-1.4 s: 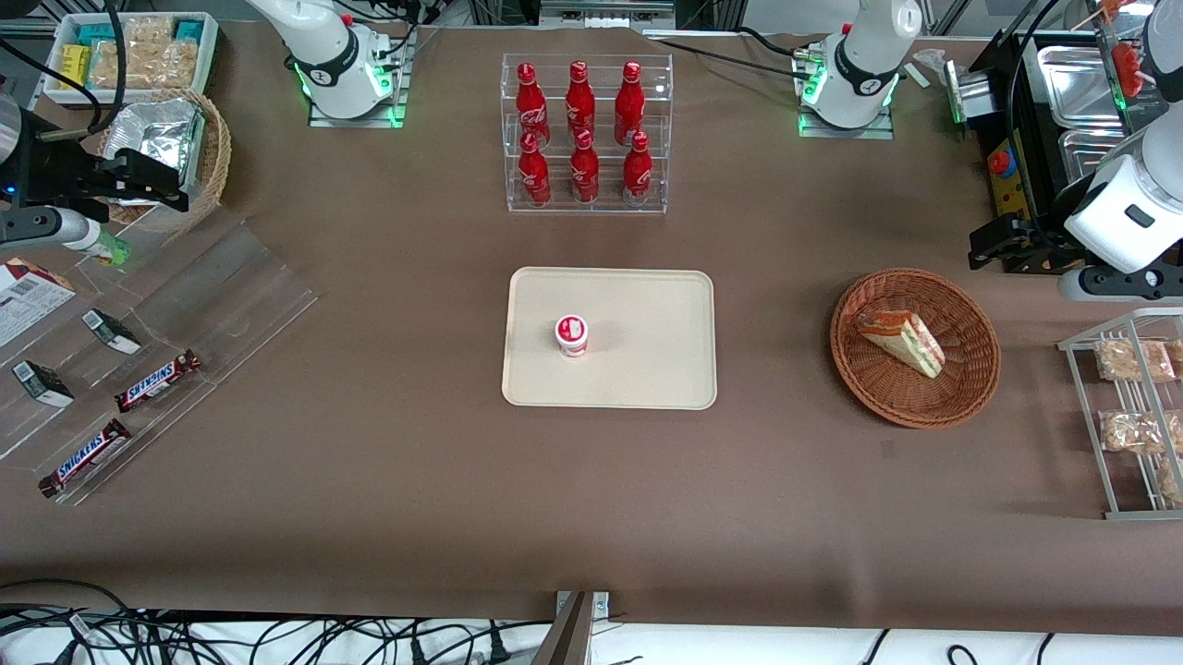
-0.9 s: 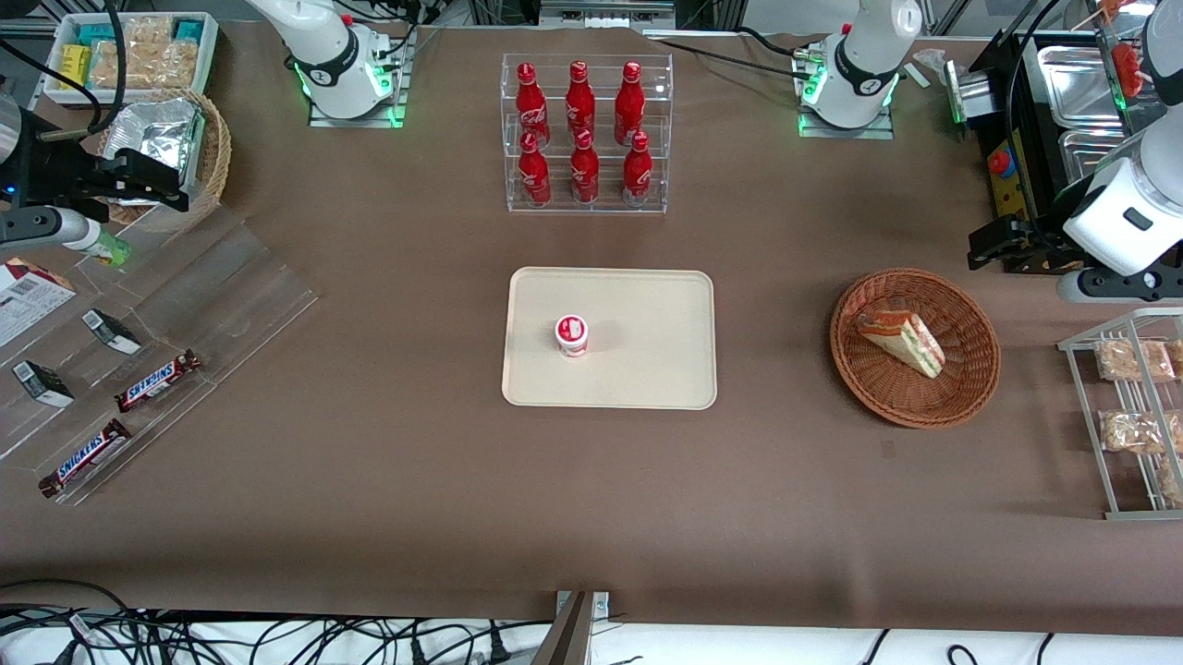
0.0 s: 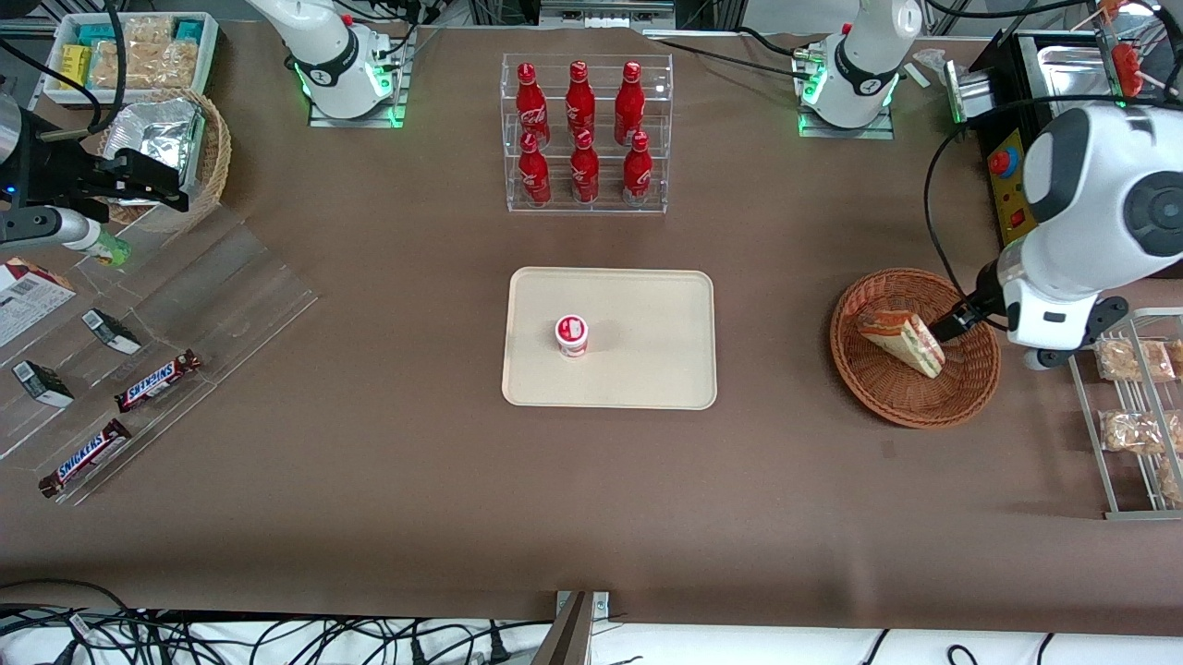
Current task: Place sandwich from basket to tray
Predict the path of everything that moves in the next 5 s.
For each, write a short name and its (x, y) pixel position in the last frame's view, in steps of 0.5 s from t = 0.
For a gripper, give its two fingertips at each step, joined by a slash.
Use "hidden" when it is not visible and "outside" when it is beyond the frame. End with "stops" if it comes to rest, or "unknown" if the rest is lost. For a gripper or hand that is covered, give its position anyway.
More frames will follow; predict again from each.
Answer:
wrapped triangular sandwich: (902, 342) (902, 342) (902, 342) (903, 342) (913, 343) (957, 332) (915, 323) (821, 303) (734, 319) (691, 333) (672, 337)
gripper: (937, 329)/(983, 294) (906, 346)/(938, 309) (893, 358)/(920, 321) (896, 351)/(910, 332) (910, 343)/(917, 335) (958, 332)/(968, 325) (912, 318)/(924, 314) (818, 295)/(831, 292) (717, 308)/(729, 308) (673, 323)/(684, 323) (663, 326)/(673, 326)

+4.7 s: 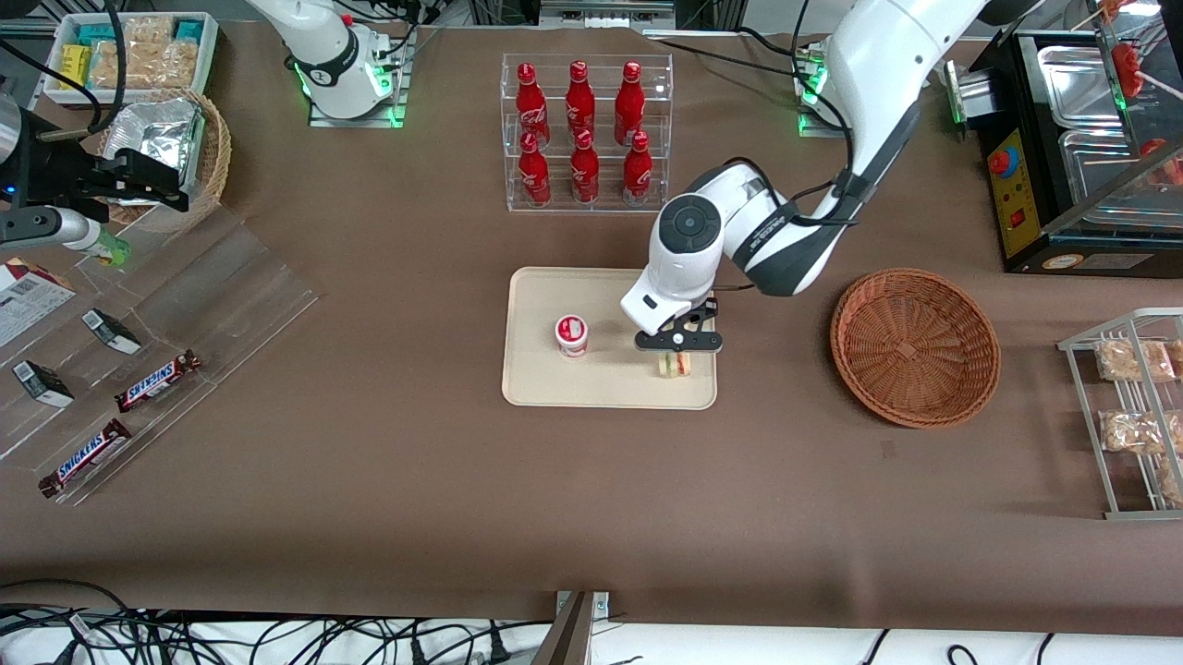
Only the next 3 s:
gripper: (666, 326)/(677, 326) (663, 326)/(672, 327) (649, 329)/(681, 330) (652, 353)/(705, 343) (756, 356)/(811, 327) (822, 355)/(876, 323) (908, 343)/(969, 315)

